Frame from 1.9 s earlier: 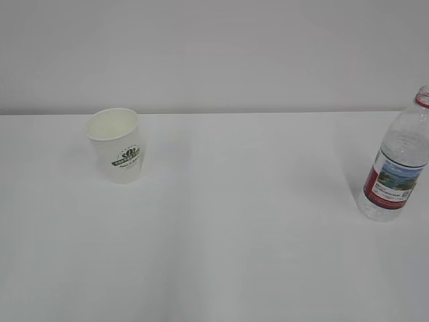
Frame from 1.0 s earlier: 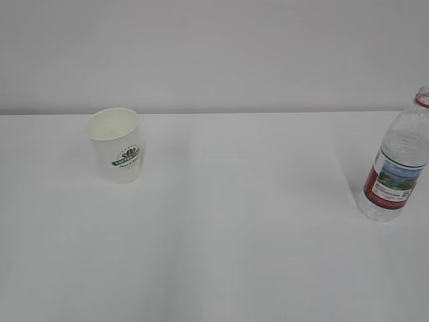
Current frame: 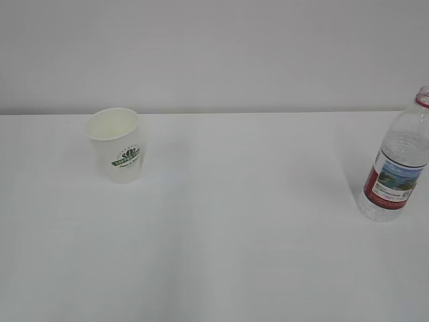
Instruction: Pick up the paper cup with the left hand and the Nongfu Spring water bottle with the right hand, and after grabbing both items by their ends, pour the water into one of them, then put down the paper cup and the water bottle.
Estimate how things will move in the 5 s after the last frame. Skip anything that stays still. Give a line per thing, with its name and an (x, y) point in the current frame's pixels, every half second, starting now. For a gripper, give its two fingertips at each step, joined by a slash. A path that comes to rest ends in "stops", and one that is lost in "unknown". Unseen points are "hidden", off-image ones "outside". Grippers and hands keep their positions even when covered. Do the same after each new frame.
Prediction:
robot's left gripper: outside outside outside outside outside outside outside outside/(1, 162) outside/(23, 217) (0, 206)/(35, 213) (19, 226)/(52, 233)
robot's right gripper: outside outside outside outside outside outside outside outside (422, 200)/outside (413, 211)/outside (416, 176)/outside

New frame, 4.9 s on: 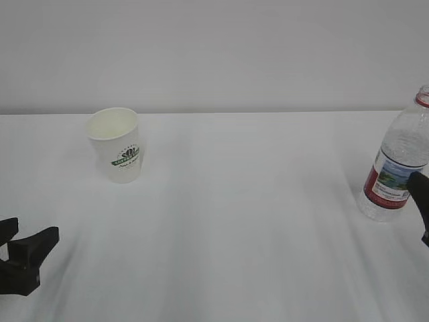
robot's left gripper: (17, 226)/(50, 233) (30, 206)/(62, 212) (35, 193)/(67, 199) (47, 194)/(84, 206) (47, 194)/(88, 207) (48, 194)/(89, 207) (49, 193)/(89, 206) (50, 192)/(89, 206) (49, 192)/(87, 205) (47, 192)/(85, 204) (46, 192)/(83, 203)
robot's right gripper: (414, 186)/outside (404, 195)/outside (402, 211)/outside (407, 210)/outside (400, 213)/outside (386, 208)/outside (385, 197)/(428, 195) (376, 185)/(419, 182) (380, 175)/(422, 174) (371, 170)/(412, 169) (367, 168)/(405, 167)

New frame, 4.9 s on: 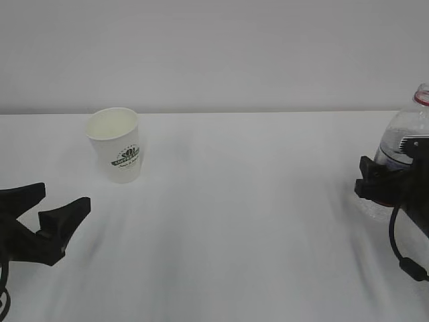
clear water bottle with red label: (398, 158) (400, 160) (404, 168) (409, 155) (416, 143) (424, 133) (423, 134) (428, 134) stops
robot's left gripper: (46, 192)/(84, 203) (47, 192)/(79, 201) (48, 192)/(79, 201) (48, 195)/(80, 204) (48, 195)/(79, 204) (48, 195)/(79, 204) (44, 194)/(84, 206) (55, 197)/(96, 208) (74, 180)/(113, 189) (86, 165)/(124, 172) (76, 162)/(114, 167)
robot's right gripper: (366, 168)/(405, 167) (371, 171)/(405, 170) (372, 180)/(403, 177) (377, 167)/(409, 162) (381, 150)/(415, 143) (393, 136)/(428, 128) (393, 136)/(428, 125) (397, 138)/outside stops

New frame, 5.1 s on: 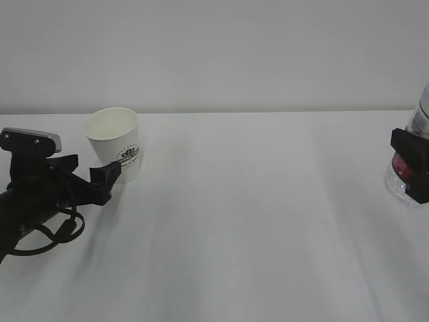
white paper cup: (117, 145) (117, 145) (117, 144) (117, 143) (117, 140) (113, 141) (107, 140) (107, 140) (125, 151) (140, 176) (161, 200)
clear water bottle with red label: (428, 134) (428, 132) (428, 130) (428, 128) (428, 131) (428, 122) (424, 125) (424, 127) (422, 131) (417, 134) (414, 136)
robot's left gripper: (79, 162)/(116, 168) (90, 157)/(126, 162) (100, 157)/(134, 162) (108, 149)/(140, 154) (112, 148)/(137, 152) (108, 150)/(134, 155) (104, 149)/(130, 156) (108, 146)/(133, 156) (134, 155)/(154, 173) (153, 177)/(168, 200) (175, 200)/(187, 230)
robot's right gripper: (397, 139)/outside (397, 135)/outside (397, 132)/outside (397, 132)/outside (397, 136)/outside (396, 127)/outside (392, 135)/(427, 122) (392, 139)/(427, 128) (389, 147)/(423, 135) (382, 151)/(415, 137) (376, 155)/(408, 140)

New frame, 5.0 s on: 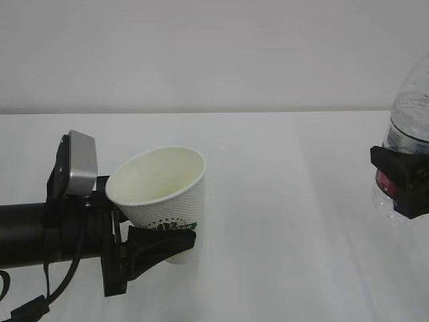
white paper cup: (163, 202) (186, 225) (227, 232) (250, 232) (255, 243) (255, 251) stops
clear water bottle with red label: (414, 136) (409, 136) (405, 136) (402, 136) (387, 139) (358, 138) (334, 122) (328, 120) (326, 116) (328, 108) (327, 111)
robot's left gripper: (178, 203)/(189, 233) (198, 224)/(209, 261) (242, 228)/(253, 271) (257, 231)/(269, 276) (261, 245)/(271, 294) (262, 249)/(271, 299) (262, 249)/(271, 299) (263, 249)/(272, 299) stops
robot's right gripper: (376, 156)/(408, 140) (370, 160)/(401, 143) (366, 163)/(397, 145) (360, 163)/(389, 143) (353, 161)/(382, 140) (318, 175)/(342, 153) (297, 155)/(318, 130) (293, 159)/(311, 130) (296, 157)/(313, 123) (299, 142)/(316, 107) (299, 140)/(314, 103)

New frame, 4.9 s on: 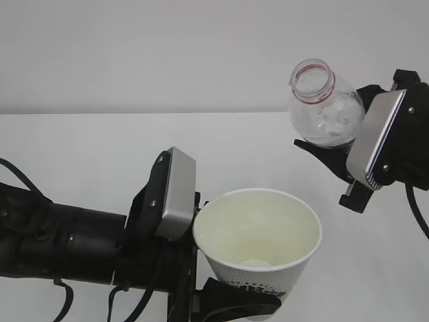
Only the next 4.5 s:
white paper cup: (257, 250) (257, 250) (257, 250) (257, 246) (256, 242) (257, 242) (258, 242) (258, 243) stops
clear water bottle with red label: (327, 111) (327, 111) (326, 112) (329, 108) (331, 103) (332, 103) (332, 102) (332, 98) stops
robot's left gripper: (266, 249)/(275, 299) (266, 249)/(275, 299) (266, 249)/(275, 299) (265, 240)/(276, 289) (265, 240)/(276, 289) (266, 242)/(276, 291) (269, 241)/(280, 290) (270, 241)/(280, 291) (270, 247)/(279, 299) (270, 243)/(280, 294)
robot's right gripper: (300, 142)/(315, 105) (300, 137)/(315, 100) (302, 134)/(317, 96) (303, 121)/(319, 82) (308, 112)/(324, 72) (310, 105)/(325, 65) (310, 104)/(325, 64) (310, 97)/(325, 56) (310, 97)/(325, 56) (311, 88)/(326, 47)

